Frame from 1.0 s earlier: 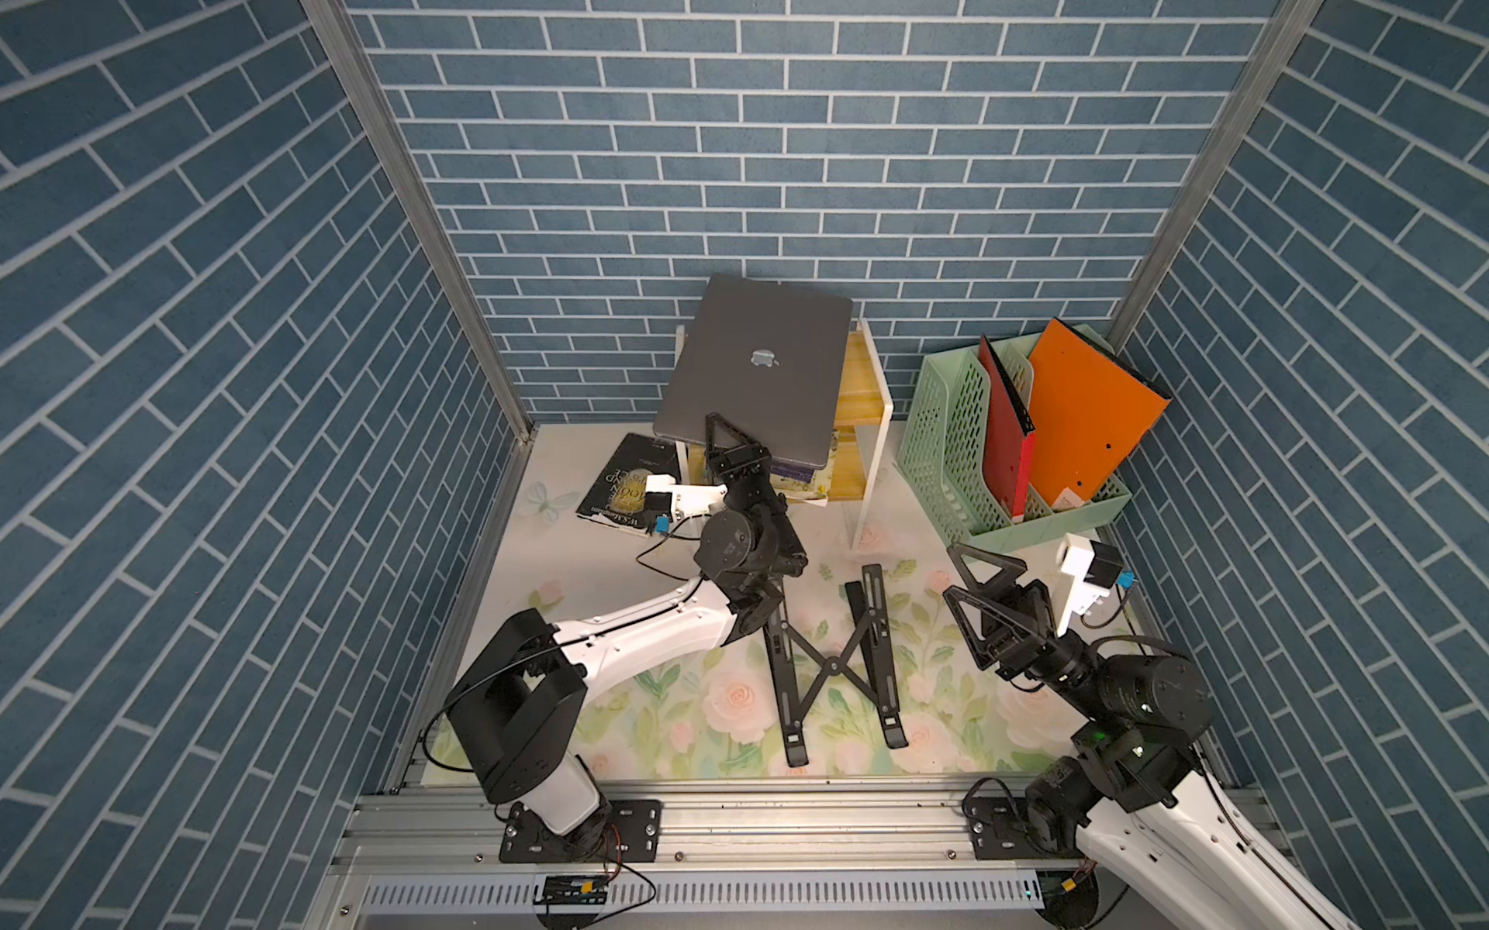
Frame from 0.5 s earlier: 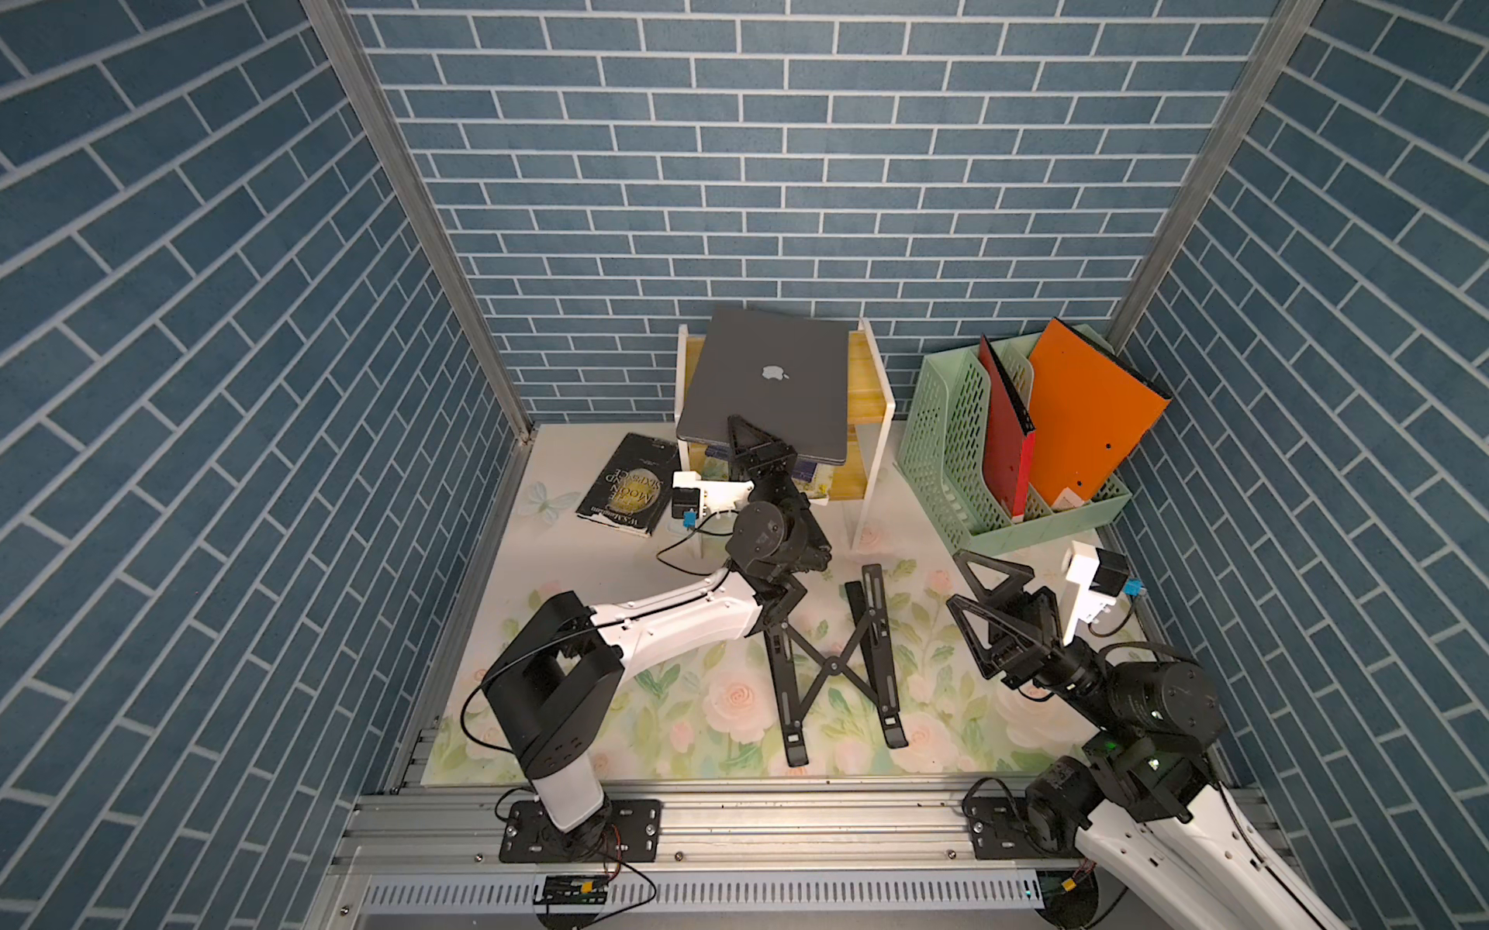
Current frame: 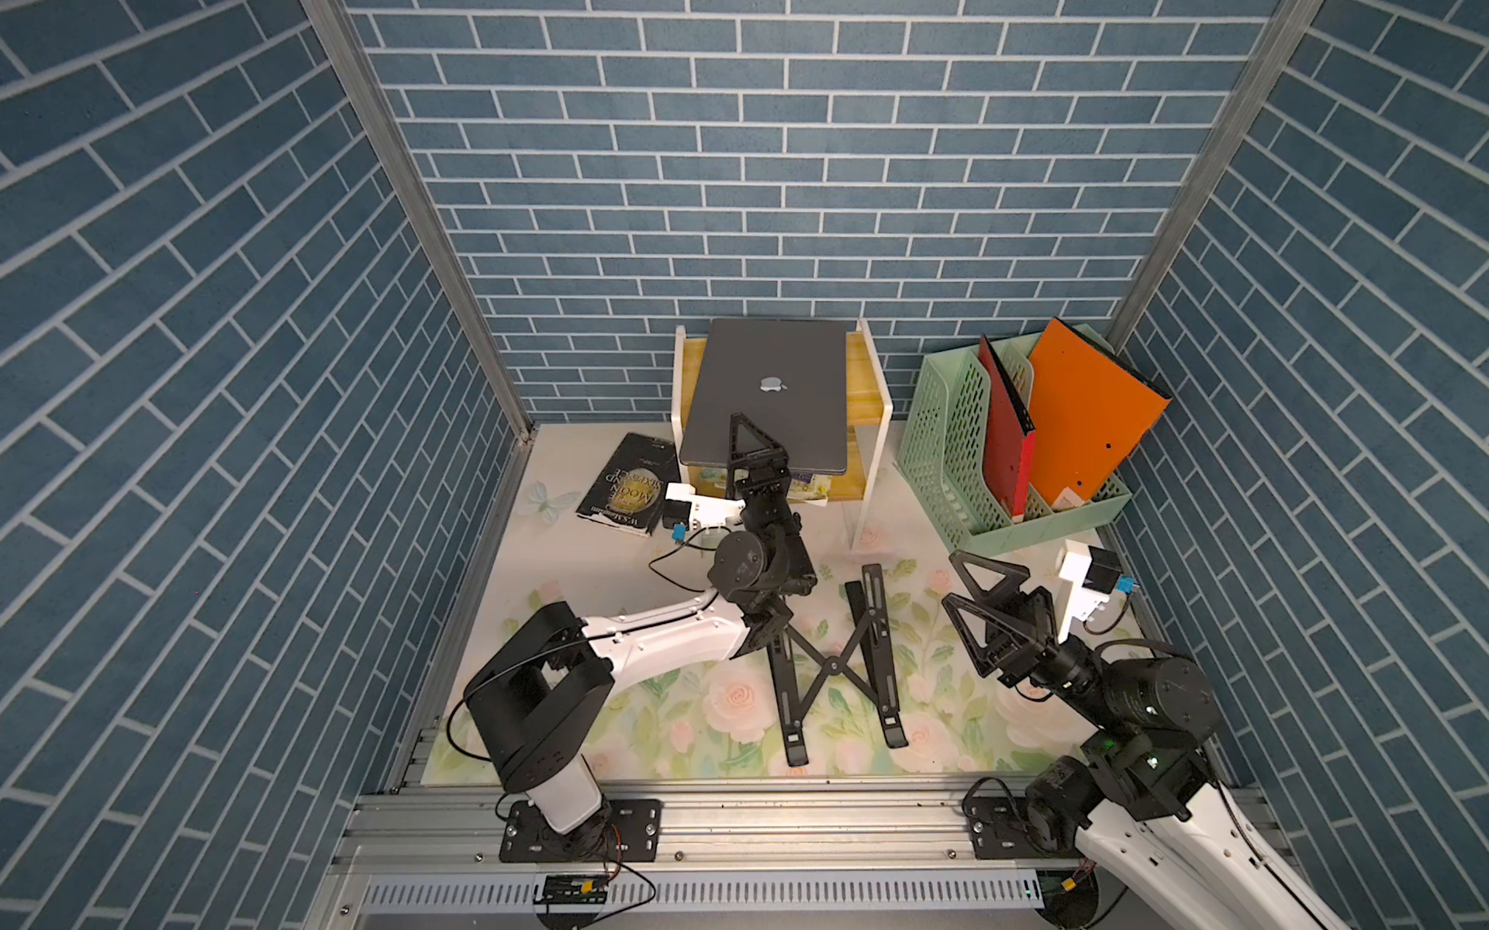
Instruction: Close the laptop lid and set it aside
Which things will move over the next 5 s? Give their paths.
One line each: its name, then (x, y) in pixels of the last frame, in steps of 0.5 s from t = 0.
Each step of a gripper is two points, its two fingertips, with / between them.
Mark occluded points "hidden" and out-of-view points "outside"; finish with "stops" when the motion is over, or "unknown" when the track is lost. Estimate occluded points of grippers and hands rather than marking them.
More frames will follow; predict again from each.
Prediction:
robot's left gripper: (734, 447)/(737, 415) (746, 452)/(747, 433) (775, 449)/(775, 442) (771, 451)/(770, 444) (766, 448)/(766, 441) (772, 453)/(766, 424) (758, 486)/(767, 465) (733, 560)/(773, 595) (636, 574)/(704, 581) (554, 566)/(622, 550) (563, 567)/(624, 557)
robot's right gripper: (947, 595)/(952, 554) (941, 589)/(948, 551) (945, 589)/(952, 550) (951, 596)/(961, 555) (968, 602)/(976, 559) (969, 606)/(978, 562) (965, 606)/(979, 562) (932, 606)/(968, 565) (942, 562)/(1007, 554) (989, 557)/(1055, 566) (1002, 564)/(1066, 576)

